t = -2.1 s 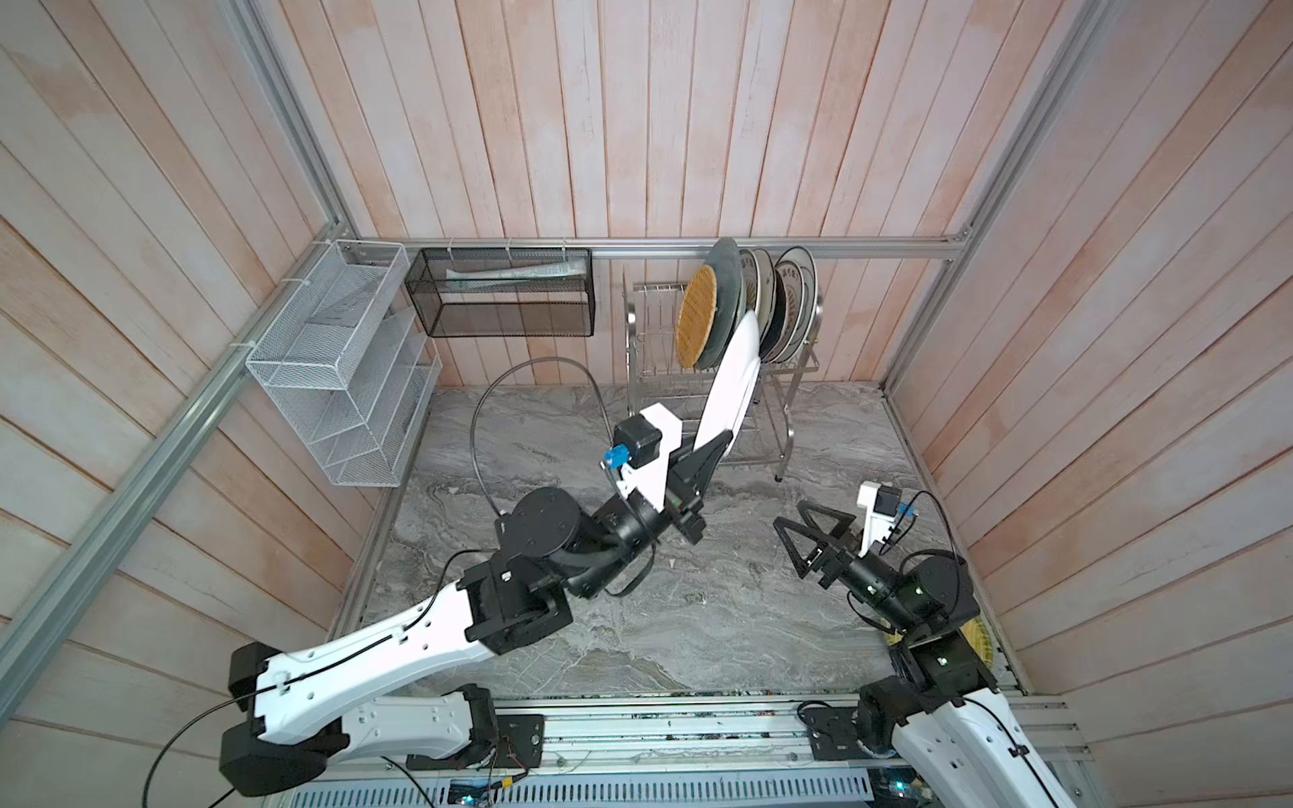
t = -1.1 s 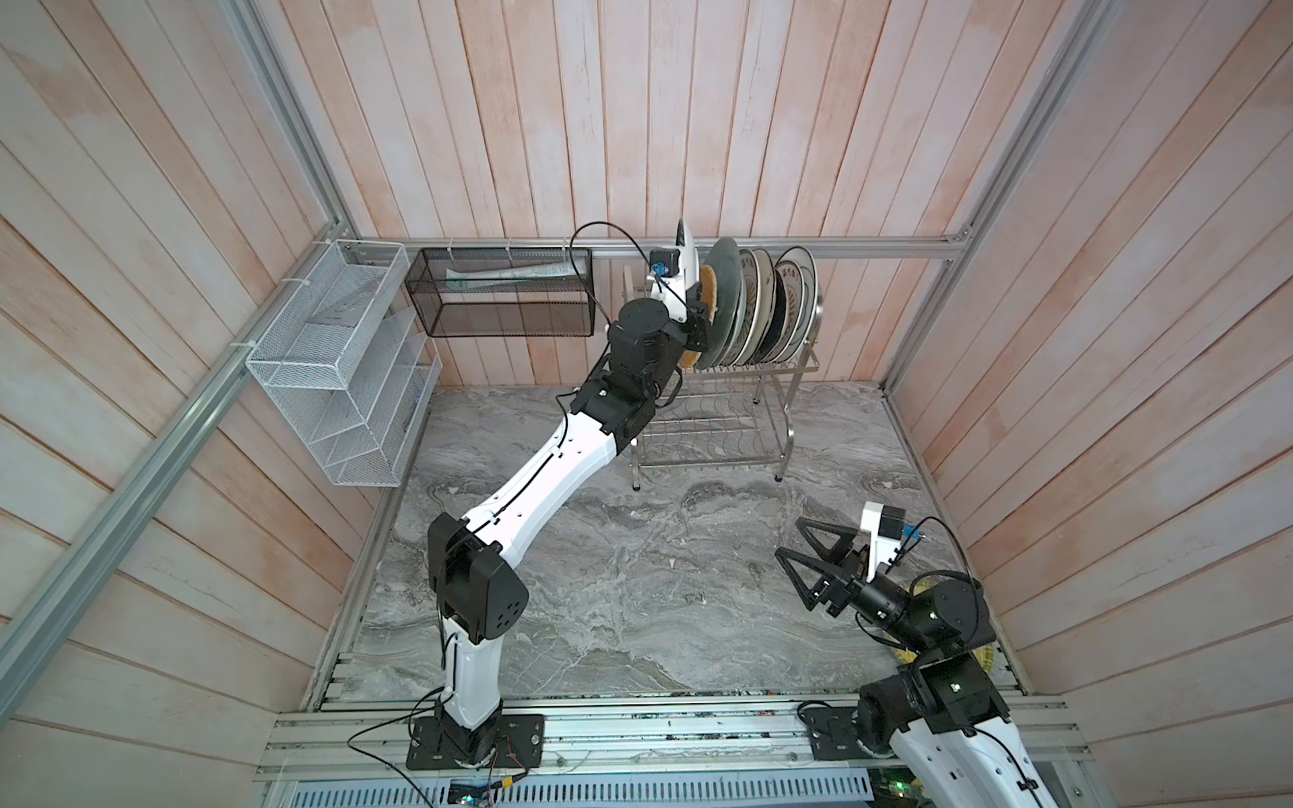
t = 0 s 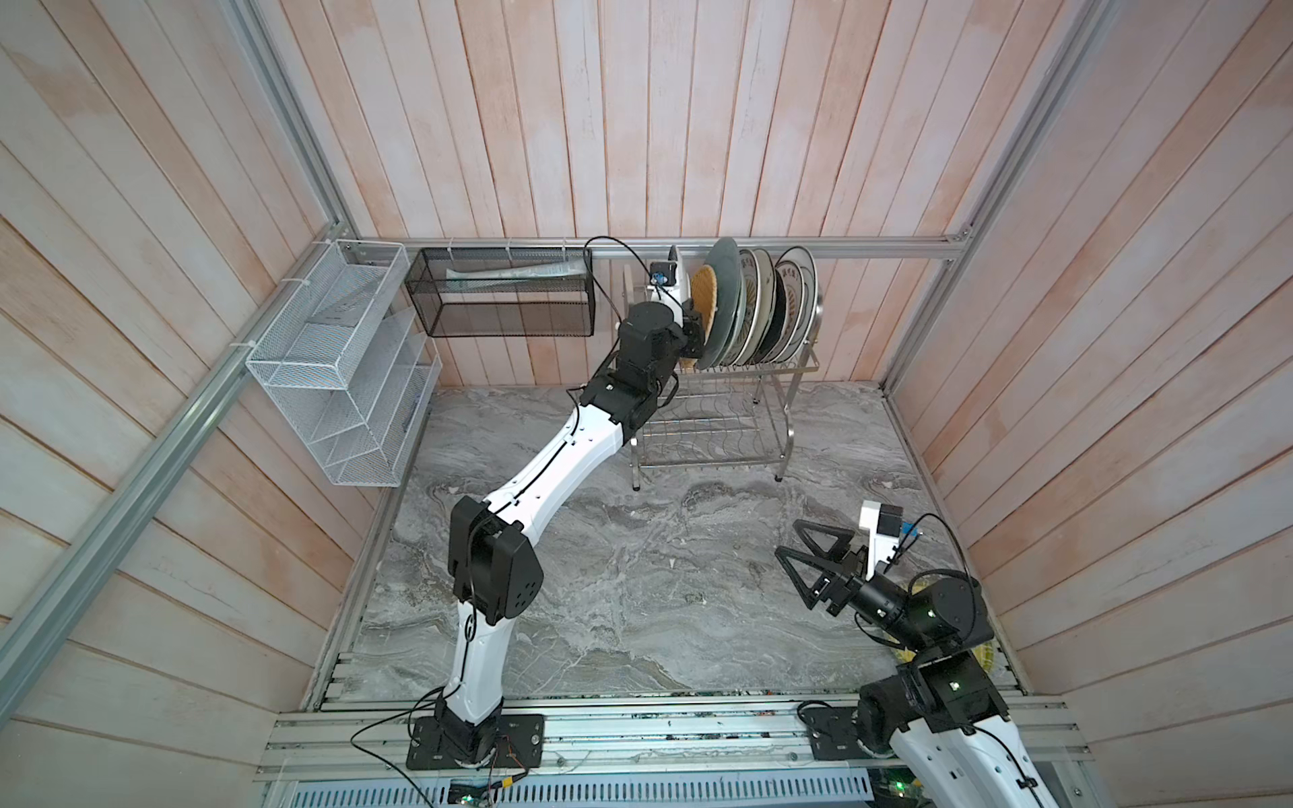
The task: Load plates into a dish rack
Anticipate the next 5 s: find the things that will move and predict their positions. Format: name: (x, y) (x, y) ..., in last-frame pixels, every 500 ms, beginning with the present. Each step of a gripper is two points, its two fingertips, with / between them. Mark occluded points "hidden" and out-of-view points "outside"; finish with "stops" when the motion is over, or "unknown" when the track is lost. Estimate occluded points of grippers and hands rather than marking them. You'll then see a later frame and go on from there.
yellow woven plate: (939, 640) (939, 640) (939, 640) (939, 640) (936, 638) (931, 634) (931, 634) (931, 634) (913, 620) (842, 589) (797, 573)
robot's left gripper: (687, 300)/(691, 300) (690, 299)/(699, 300) (687, 284)/(712, 288) (675, 265)/(719, 273) (610, 375)/(658, 412) (576, 534)/(613, 565) (573, 549)/(613, 572) stops
robot's right gripper: (779, 547)/(796, 523) (779, 547)/(795, 523) (779, 547)/(795, 524) (781, 541)/(800, 521) (783, 526)/(802, 506) (802, 484)/(841, 496) (921, 520)/(955, 570) (957, 588)/(971, 643) (922, 568)/(935, 618) (828, 535)/(845, 577) (784, 499)/(810, 535)

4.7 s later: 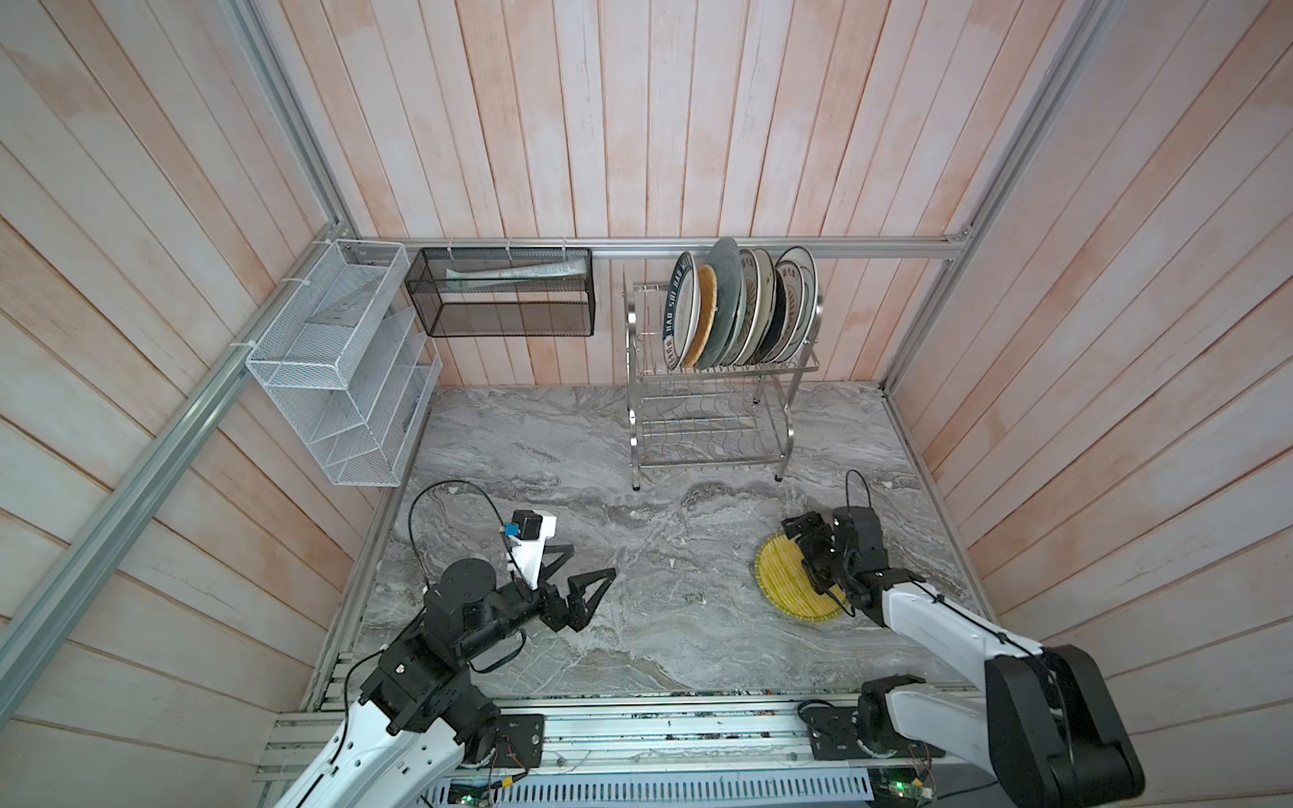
yellow woven plate: (802, 576) (794, 571) (790, 568) (783, 565) (768, 553) (771, 525) (762, 512) (760, 509) (762, 509) (758, 511) (751, 517)
robot's left gripper: (575, 549)/(614, 573) (574, 550)/(613, 575) (594, 561)/(623, 599) (596, 562)/(625, 598) (591, 557)/(622, 591) (595, 543)/(626, 562) (707, 545)/(747, 595) (756, 542)/(771, 579) (776, 540)/(779, 551) (779, 540)/(779, 543) (761, 545)/(762, 549)
robot's right gripper: (786, 523)/(805, 562) (832, 500)/(857, 536) (825, 554)/(845, 585) (810, 561)/(823, 583) (803, 569)/(805, 571) (813, 536)/(814, 539) (796, 512)/(798, 515) (799, 521)/(801, 524) (803, 527)/(805, 530) (804, 522)/(809, 531) (796, 492)/(815, 533)

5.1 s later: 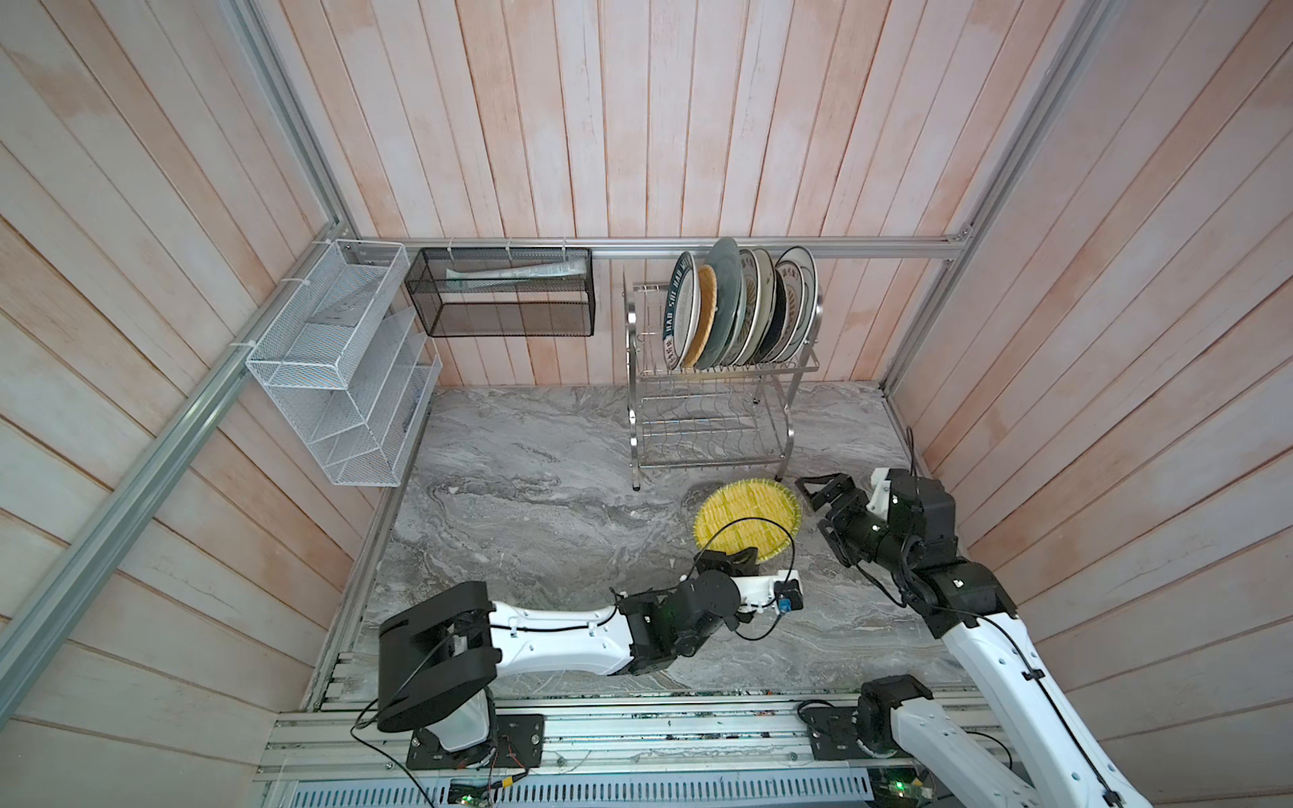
yellow woven plate: (746, 521) (748, 486) (735, 384) (674, 258) (672, 274) (668, 289) (662, 293) (659, 306) (665, 314) stops
robot's left gripper: (755, 550)/(757, 553) (727, 567)/(729, 571) (723, 406)/(728, 410) (666, 281)/(670, 282) (675, 287)/(679, 288) (672, 295)/(676, 296) (668, 297)/(672, 298) (665, 311)/(669, 312) (661, 311)/(674, 312) (659, 303)/(683, 305) (656, 265)/(684, 267)
robot's right gripper: (799, 481)/(820, 522) (817, 450)/(843, 471) (795, 485)/(820, 492) (788, 505)/(808, 505) (781, 511)/(800, 512) (778, 517)/(796, 517) stops

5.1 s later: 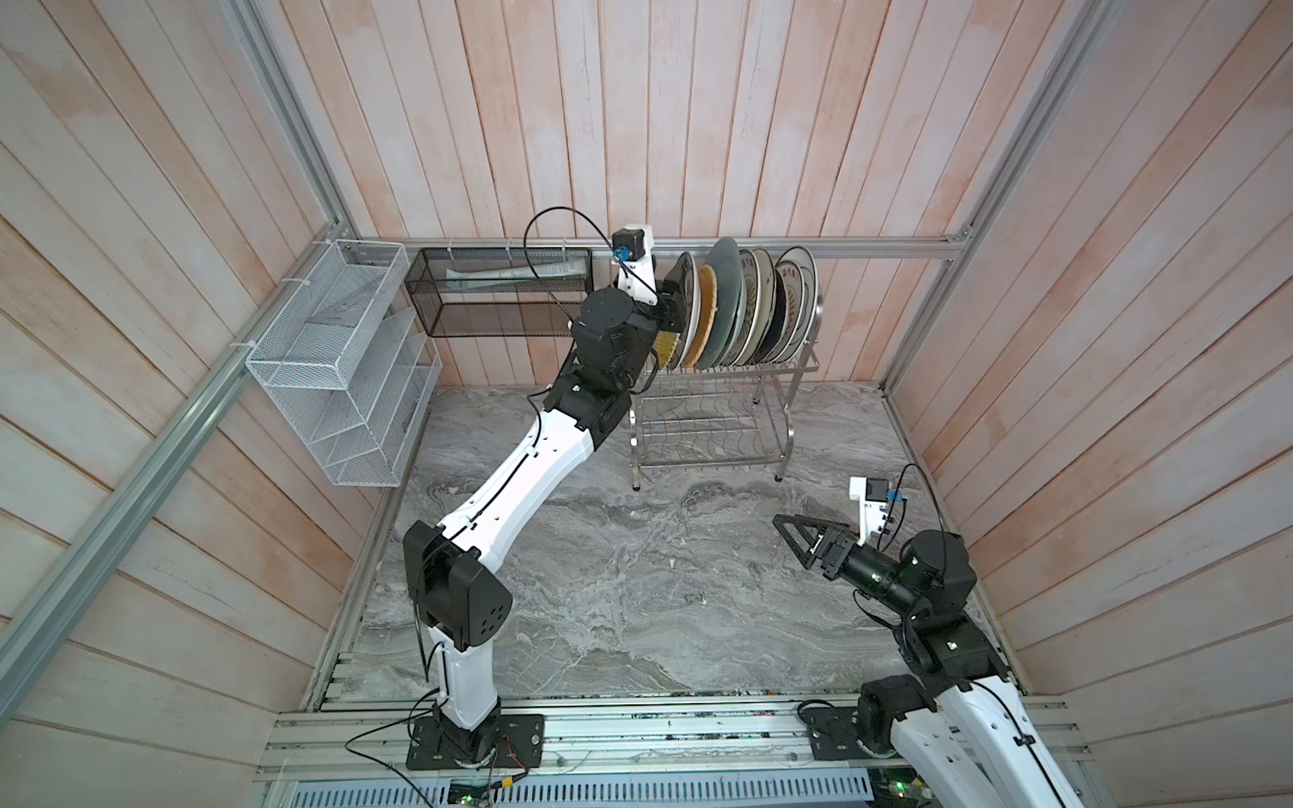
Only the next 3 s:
robot's left gripper: (654, 256)/(683, 259) (587, 256)/(647, 270) (543, 457)/(593, 471) (454, 522)/(506, 498) (439, 523)/(489, 502) (452, 499)/(502, 486) (464, 492)/(514, 483)
robot's right gripper: (777, 517)/(794, 518) (797, 480)/(824, 483) (818, 449)/(861, 456) (840, 491)/(895, 504) (851, 497)/(903, 512) (836, 484)/(887, 494) (831, 488)/(882, 496)

